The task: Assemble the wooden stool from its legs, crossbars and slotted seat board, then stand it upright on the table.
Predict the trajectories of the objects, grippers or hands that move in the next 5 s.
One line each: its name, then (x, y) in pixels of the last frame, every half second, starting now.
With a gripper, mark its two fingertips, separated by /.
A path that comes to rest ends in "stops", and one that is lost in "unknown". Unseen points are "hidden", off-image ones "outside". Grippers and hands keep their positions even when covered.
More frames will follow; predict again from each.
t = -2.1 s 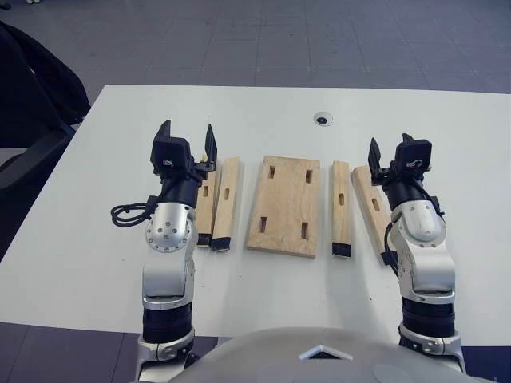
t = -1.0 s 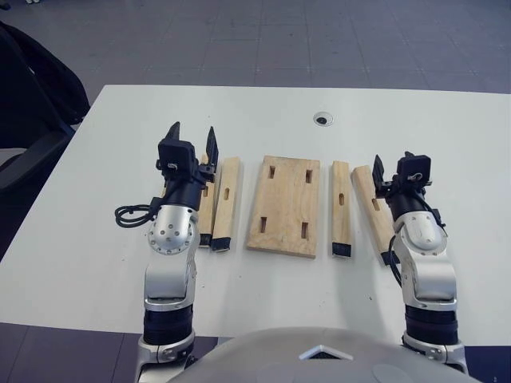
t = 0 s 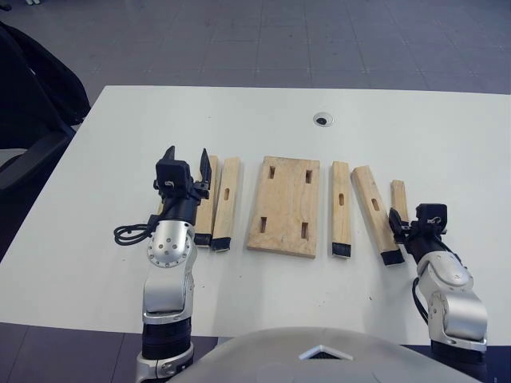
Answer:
short wooden crossbar with one black end: (400, 206) (403, 205) (406, 180) (321, 83) (290, 105) (285, 119) (265, 127) (212, 150) (183, 168) (187, 172) (187, 171)
left gripper: (173, 146)/(204, 148) (175, 147)/(205, 148) (176, 143)/(206, 144) (271, 94)/(278, 91) (272, 84)/(279, 79) (270, 84)/(276, 79) (248, 102)/(255, 99) (195, 130)/(205, 127) (165, 149)/(176, 146) (170, 153)/(180, 150) (173, 154)/(183, 152)
right gripper: (391, 208)/(420, 207) (398, 213)/(416, 214) (398, 192)/(418, 192) (326, 111)/(342, 97) (299, 131)/(313, 114) (295, 142)/(308, 125) (303, 148)/(317, 130) (319, 164)/(337, 147) (328, 174)/(348, 158) (326, 177)/(345, 160) (326, 178)/(344, 160)

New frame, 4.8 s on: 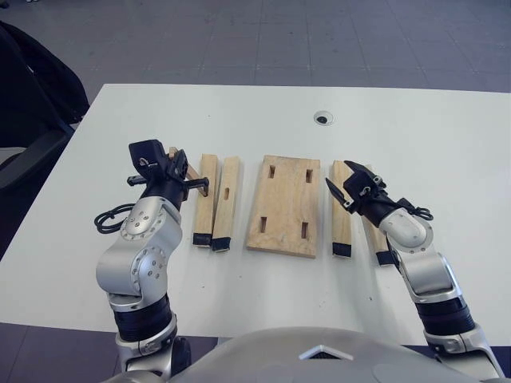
slotted wooden leg with black tip: (206, 200) (202, 200) (197, 199) stops
left gripper: (173, 152)/(183, 150) (173, 157)/(184, 155) (173, 161)/(185, 160) (142, 132)/(162, 128) (137, 83)/(146, 81) (157, 91)/(164, 89) (177, 88)/(184, 86) (154, 50)/(166, 49) (158, 88)/(168, 87) (96, 47)/(112, 46) (139, 174)/(160, 173)

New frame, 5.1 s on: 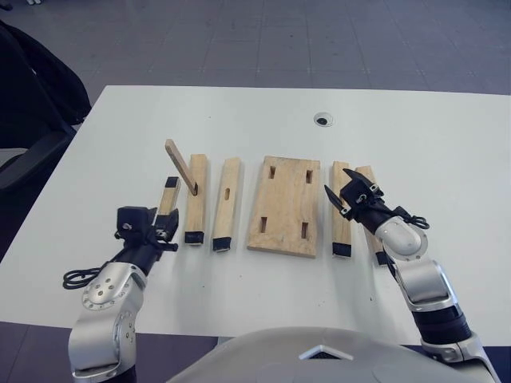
short wooden crossbar with one black end: (182, 168) (186, 167) (175, 155) (178, 123) (230, 87) (283, 51) (291, 50) (298, 55) (322, 64) (312, 78) (301, 101)
slotted wooden leg with black tip: (196, 199) (196, 199) (187, 188) (199, 158) (264, 127) (330, 96) (339, 97) (343, 99) (359, 97) (350, 107) (339, 120)
slotted wooden leg with black tip: (226, 204) (226, 204) (226, 204) (226, 204) (226, 204) (226, 204) (226, 204) (226, 204) (226, 204) (224, 204) (212, 202)
slotted wooden seat board: (285, 207) (285, 207) (285, 207) (285, 207) (285, 207) (285, 207) (285, 207) (285, 207) (285, 207) (281, 207) (266, 210)
left gripper: (154, 209)/(176, 209) (174, 222)/(195, 222) (176, 219)/(196, 218) (179, 196)/(198, 196) (228, 181)/(243, 183) (278, 165)/(288, 170) (286, 165)/(294, 170) (272, 166)/(282, 174) (248, 191)/(265, 208) (247, 206)/(259, 222) (228, 199)/(239, 211)
right gripper: (324, 185)/(343, 168) (324, 185)/(343, 168) (325, 181)/(344, 166) (325, 165)/(339, 156) (320, 139)/(322, 140) (315, 114)/(304, 124) (312, 113)/(303, 120) (315, 114)/(311, 120) (330, 115)/(332, 120) (322, 127)/(327, 129) (313, 144)/(321, 137)

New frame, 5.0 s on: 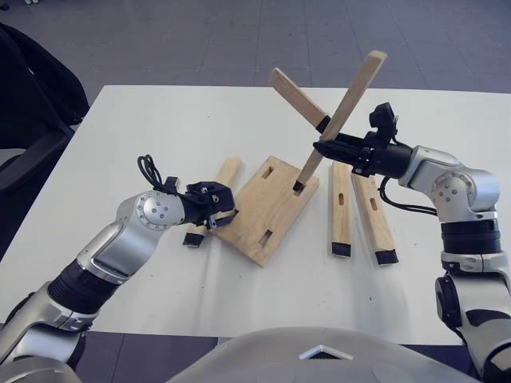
short wooden crossbar with one black end: (301, 101) (294, 119) (287, 130) (286, 132) (287, 132) (289, 132) (292, 130) (295, 128) (297, 130) stops
slotted wooden leg with black tip: (339, 120) (329, 134) (323, 145) (324, 149) (324, 148) (326, 148) (329, 147) (332, 145) (334, 147) (335, 148) (334, 143)
slotted wooden seat board: (266, 210) (263, 209) (262, 209) (263, 209) (264, 209) (266, 209) (268, 208) (271, 206) (271, 206) (272, 206) (273, 202)
left gripper: (228, 199)/(239, 211) (226, 197)/(235, 207) (226, 198)/(234, 208) (227, 198)/(235, 208) (227, 198)/(236, 207) (228, 197)/(237, 207) (230, 196)/(239, 205) (233, 194)/(241, 203) (234, 194)/(242, 203) (234, 193)/(242, 203) (236, 189)/(244, 198)
right gripper: (313, 144)/(321, 137) (306, 156)/(316, 147) (301, 169)/(309, 155) (300, 173)/(308, 157) (300, 172)/(308, 156) (310, 195)/(324, 176) (305, 118)/(324, 104) (295, 15)/(318, 7) (301, 30)/(323, 21) (307, 45)/(329, 34) (325, 50)/(344, 39)

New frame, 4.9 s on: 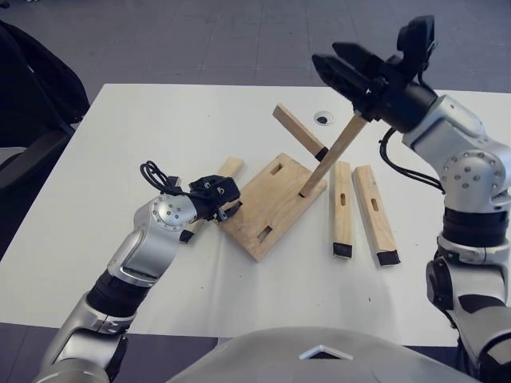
short wooden crossbar with one black end: (301, 132) (292, 107) (286, 91) (284, 89) (284, 89) (284, 89) (284, 89) (284, 89) (284, 89) (285, 90) (289, 96)
slotted wooden leg with black tip: (336, 149) (328, 118) (322, 96) (321, 92) (321, 92) (321, 92) (321, 92) (321, 92) (321, 92) (322, 93) (326, 96)
slotted wooden seat board: (272, 206) (275, 185) (278, 171) (281, 170) (281, 170) (281, 170) (281, 170) (281, 170) (281, 170) (282, 171) (288, 176)
slotted wooden leg with black tip: (375, 215) (375, 215) (375, 215) (371, 188) (360, 118) (350, 48) (317, 19) (270, 45) (252, 61) (234, 75) (218, 82)
left gripper: (235, 193)/(243, 203) (241, 174)/(249, 181) (244, 161)/(253, 166) (249, 150)/(259, 154) (263, 129)/(274, 130) (276, 108)/(289, 107) (286, 89)/(300, 72) (287, 79)/(297, 45) (279, 78)/(287, 56) (270, 79)/(276, 68) (254, 89)/(261, 81)
right gripper: (312, 57)/(333, 45) (374, 22)/(387, 17) (395, 77)/(411, 74) (368, 170)/(394, 166) (359, 123)/(384, 119) (350, 75)/(374, 72) (332, 72)/(353, 64) (311, 118)/(324, 103) (306, 141)/(310, 125) (301, 162)/(301, 147) (301, 173)/(307, 171)

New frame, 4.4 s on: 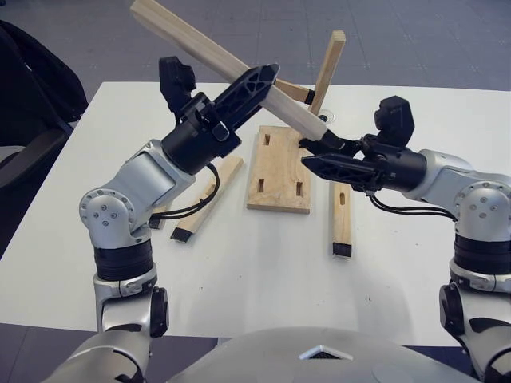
short wooden crossbar with one black end: (284, 89) (288, 94) (292, 100) (299, 110) (315, 134) (311, 132) (306, 131) (301, 131) (306, 133) (310, 134) (311, 135)
slotted wooden leg with black tip: (321, 92) (325, 95) (330, 99) (338, 107) (355, 126) (351, 125) (346, 123) (341, 123) (346, 124) (350, 126) (351, 126)
slotted wooden seat board: (281, 170) (286, 175) (292, 180) (301, 190) (320, 214) (318, 212) (314, 211) (312, 211) (317, 213) (322, 215) (323, 215)
slotted wooden leg with black tip: (342, 209) (342, 209) (342, 209) (345, 209) (359, 210) (357, 210) (356, 210) (356, 210) (359, 210) stops
slotted wooden leg with black tip: (237, 74) (221, 80) (205, 87) (199, 97) (230, 122) (246, 138) (251, 139) (253, 143) (258, 144) (263, 145) (271, 141)
left gripper: (273, 77)/(279, 65) (257, 87)/(264, 79) (241, 97)/(249, 92) (235, 109)/(244, 109) (263, 128)/(275, 143) (271, 142)/(279, 158) (273, 144)/(280, 161) (276, 149)/(281, 166) (280, 151)/(286, 168) (285, 152)/(291, 169) (289, 152)/(295, 167)
right gripper: (301, 160)/(299, 143) (301, 170)/(306, 166) (300, 181)/(312, 190) (306, 198)/(323, 215) (326, 232)/(346, 240) (322, 229)/(342, 238) (318, 226)/(338, 236) (310, 204)/(328, 207) (299, 157)/(311, 139) (287, 109)/(295, 72) (286, 98)/(290, 63)

